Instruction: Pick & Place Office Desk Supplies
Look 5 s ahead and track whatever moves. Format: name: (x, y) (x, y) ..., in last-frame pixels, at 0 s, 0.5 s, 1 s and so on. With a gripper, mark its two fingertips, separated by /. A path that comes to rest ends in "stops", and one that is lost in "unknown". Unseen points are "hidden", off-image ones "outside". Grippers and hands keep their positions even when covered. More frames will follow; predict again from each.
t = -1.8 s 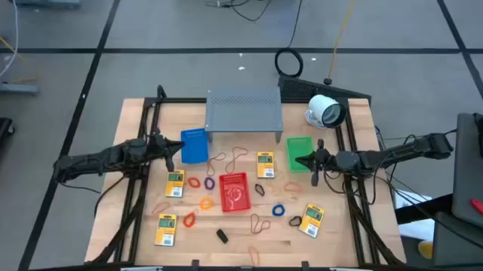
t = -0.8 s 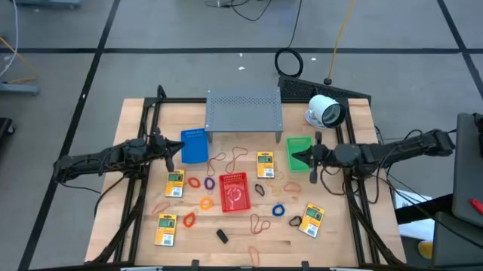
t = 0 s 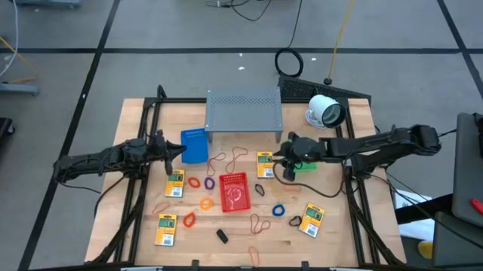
robot's right gripper: (271, 160)/(272, 155) (266, 161)/(268, 152) (265, 161)/(266, 151) (264, 163)/(266, 153) (260, 165)/(261, 155) (260, 160)/(262, 151) (260, 161)/(263, 152) (259, 165)/(261, 155) (259, 161)/(260, 151) (259, 157)/(262, 147) (260, 157)/(263, 148)

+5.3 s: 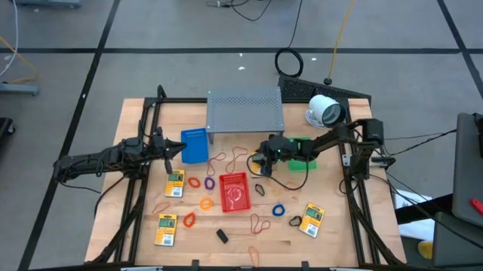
yellow blister pack: (259, 166) (259, 166) (261, 168) (263, 169) (263, 169) (263, 169) (263, 169) (264, 176) (265, 187) stops
dark brown hair tie: (260, 190) (260, 190) (260, 190) (260, 190) (260, 190) (260, 190) (260, 190) (261, 195) (265, 206) (266, 210) (266, 210)
robot's right gripper: (256, 160)/(259, 151) (258, 162)/(259, 157) (256, 159)/(256, 159) (260, 154)/(260, 153) (260, 157)/(263, 147) (262, 150)/(262, 149) (260, 151)/(260, 151) (258, 164)/(258, 164) (256, 175)/(256, 175) (258, 173)/(258, 169) (261, 177)/(261, 166)

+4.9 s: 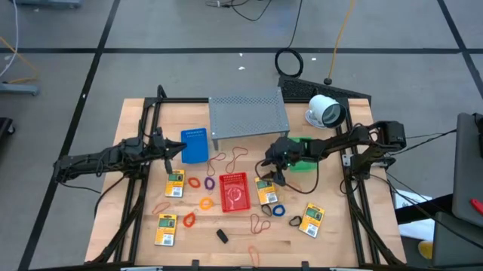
yellow blister pack: (266, 190) (266, 190) (266, 190) (266, 190) (266, 191) (267, 196) (267, 198) (261, 191) (255, 184) (250, 184) (244, 187)
robot's right gripper: (261, 177)/(261, 166) (262, 177)/(261, 166) (262, 183)/(262, 172) (264, 182)/(264, 172) (262, 187)/(262, 177) (265, 191)/(265, 185) (264, 186)/(264, 186) (260, 179)/(260, 179) (260, 175)/(260, 175) (247, 173)/(247, 173) (236, 183)/(236, 183)

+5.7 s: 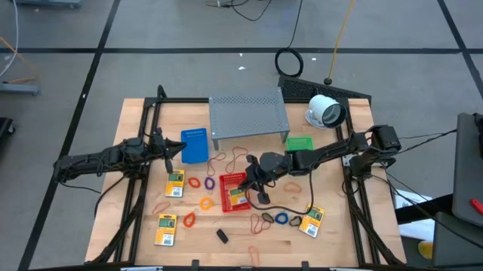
robot's left gripper: (187, 144)/(187, 146) (187, 146)/(188, 148) (189, 156)/(188, 158) (192, 160)/(192, 162) (185, 169)/(185, 170) (185, 174)/(185, 179) (183, 174)/(184, 185) (187, 175)/(188, 186) (182, 176)/(184, 186) (185, 177)/(187, 187) (185, 180)/(185, 183)
robot's right gripper: (238, 189)/(238, 189) (235, 192)/(234, 183) (237, 180)/(239, 171) (240, 173)/(242, 164) (244, 173)/(246, 165) (244, 167)/(246, 158) (245, 159)/(247, 151) stops

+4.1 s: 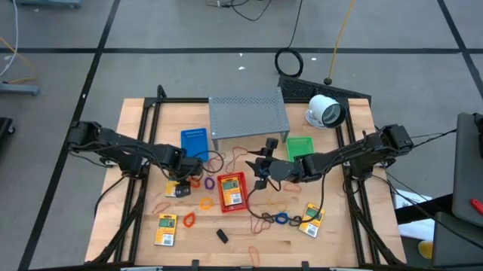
red hair tie: (194, 182) (194, 182) (194, 183) (194, 183) (197, 172) (192, 151) (190, 141) stops
robot's left gripper: (184, 176)/(186, 187) (185, 176)/(187, 187) (185, 181)/(185, 182) (187, 181)/(187, 181) (187, 166)/(187, 166) (181, 143)/(181, 143) (181, 138)/(181, 139) (182, 139)/(184, 146) (194, 157)/(197, 166) (177, 180)/(179, 188) (181, 187)/(183, 196)

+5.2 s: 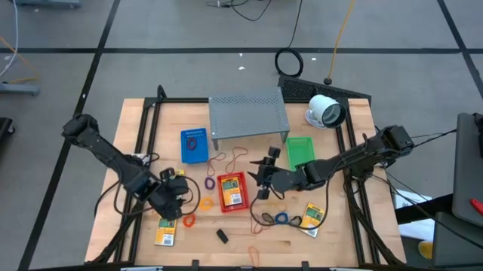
robot's left gripper: (185, 192)/(186, 201) (187, 194)/(188, 203) (188, 192)/(190, 201) (174, 195)/(176, 204) (162, 201)/(166, 209) (164, 198)/(167, 207) (166, 206)/(167, 213) (162, 202)/(165, 209) (162, 200)/(166, 206) (165, 201)/(166, 202) (176, 203)/(176, 203)

